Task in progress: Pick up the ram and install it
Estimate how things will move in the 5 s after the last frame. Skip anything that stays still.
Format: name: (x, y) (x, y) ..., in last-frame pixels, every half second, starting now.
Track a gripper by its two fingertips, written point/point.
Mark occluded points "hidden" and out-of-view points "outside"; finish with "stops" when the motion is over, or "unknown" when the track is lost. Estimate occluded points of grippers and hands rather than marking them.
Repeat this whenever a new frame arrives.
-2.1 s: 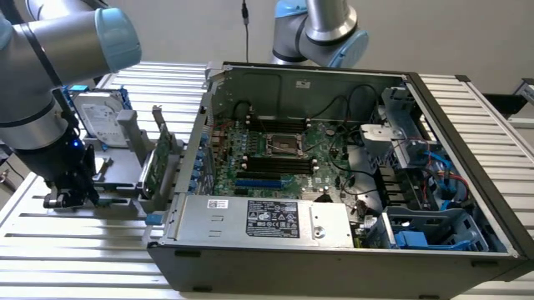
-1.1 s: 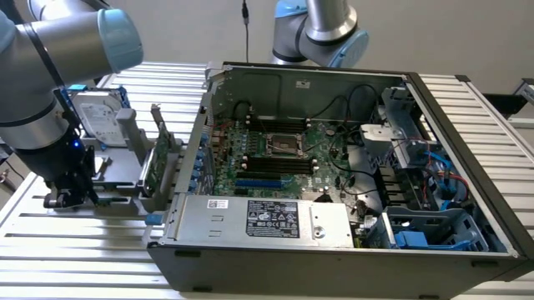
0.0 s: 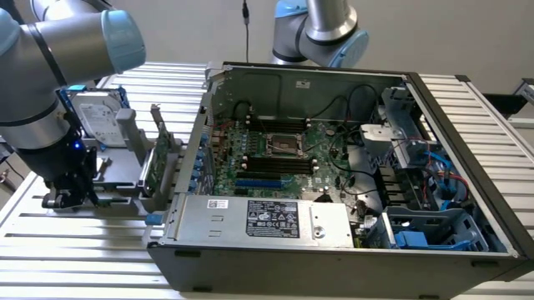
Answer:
green RAM stick: (91, 200) (91, 200) (91, 200) (91, 200) (91, 200) (90, 200) (88, 198) (86, 194) (83, 188) (79, 182) (75, 175)
gripper: (90, 204)/(89, 206) (90, 204)/(89, 206) (90, 204)/(89, 206) (90, 204)/(89, 206) (90, 204)/(89, 206) (90, 204)/(89, 205) (89, 202)/(88, 203) (86, 198)/(85, 199) (82, 191)/(81, 193) (77, 183)/(76, 184) (73, 174)/(72, 176)

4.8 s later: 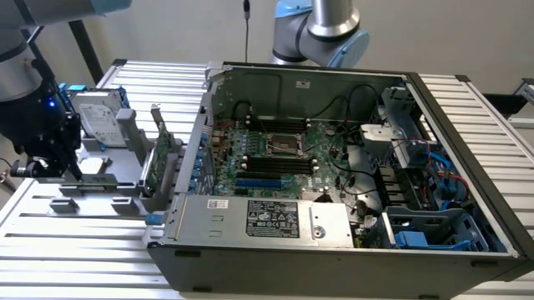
green RAM stick: (77, 178) (73, 171) (68, 163) (69, 154) (75, 144) (83, 134) (94, 125) (109, 121) (125, 119) (143, 119) (161, 118)
gripper: (74, 178)/(73, 180) (71, 169)/(69, 171) (69, 161)/(68, 163) (70, 152)/(69, 154) (77, 141)/(76, 143) (87, 129)/(85, 131) (98, 120)/(96, 122) (112, 115)/(111, 117) (129, 114)/(128, 116) (146, 114)/(145, 115) (163, 114)/(163, 115)

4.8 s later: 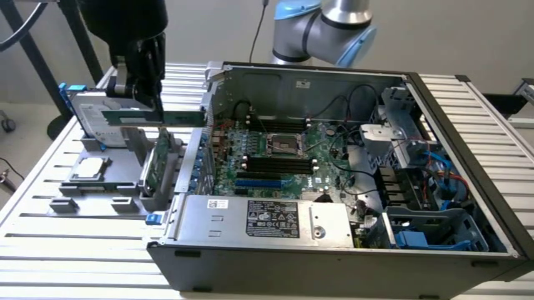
green RAM stick: (154, 118) (172, 119) (189, 119) (206, 120) (223, 120) (239, 121) (252, 117) (260, 110) (265, 104) (270, 98) (275, 97)
gripper: (156, 114)/(156, 115) (173, 114)/(173, 116) (190, 114)/(190, 116) (207, 115)/(206, 117) (223, 116)/(223, 118) (240, 116)/(240, 118) (253, 113)/(253, 115) (260, 107)/(260, 109) (267, 102)/(267, 103) (271, 96)/(271, 98) (275, 94)/(275, 95)

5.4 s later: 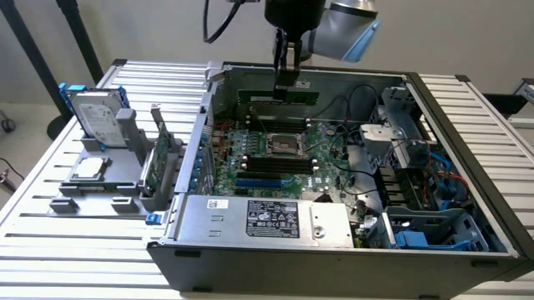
green RAM stick: (279, 97) (281, 101) (282, 105) (283, 107) (283, 110) (284, 112) (284, 112) (284, 112) (283, 114) (283, 118) (283, 122)
gripper: (279, 96)/(279, 97) (281, 100)/(281, 101) (283, 104)/(283, 105) (284, 107)/(283, 108) (284, 110)/(284, 112) (284, 111)/(284, 112) (284, 111)/(284, 112) (284, 111)/(284, 112) (284, 112)/(284, 114) (284, 116)/(284, 118) (283, 121)/(283, 122)

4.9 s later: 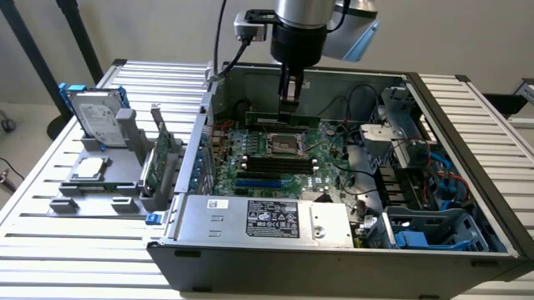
green RAM stick: (283, 121) (282, 124) (282, 128) (282, 133) (281, 136) (281, 140) (281, 143) (281, 146) (281, 149) stops
gripper: (283, 120)/(283, 121) (283, 124)/(283, 125) (282, 128)/(282, 130) (282, 133)/(282, 134) (282, 137)/(282, 138) (282, 140)/(282, 142) (282, 144)/(282, 145) (282, 147)/(282, 148) (282, 149)/(282, 150) stops

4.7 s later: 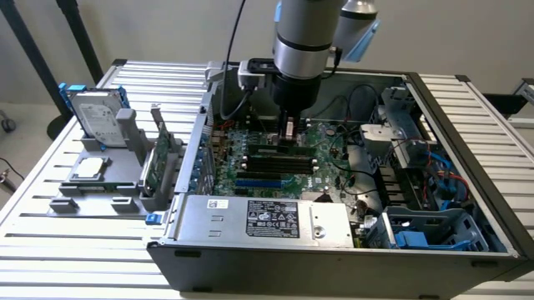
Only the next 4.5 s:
green RAM stick: (281, 151) (281, 153) (281, 156) (280, 158) stops
gripper: (282, 151)/(282, 153) (283, 154)/(283, 155) (282, 157)/(282, 159) (281, 159)/(281, 161) stops

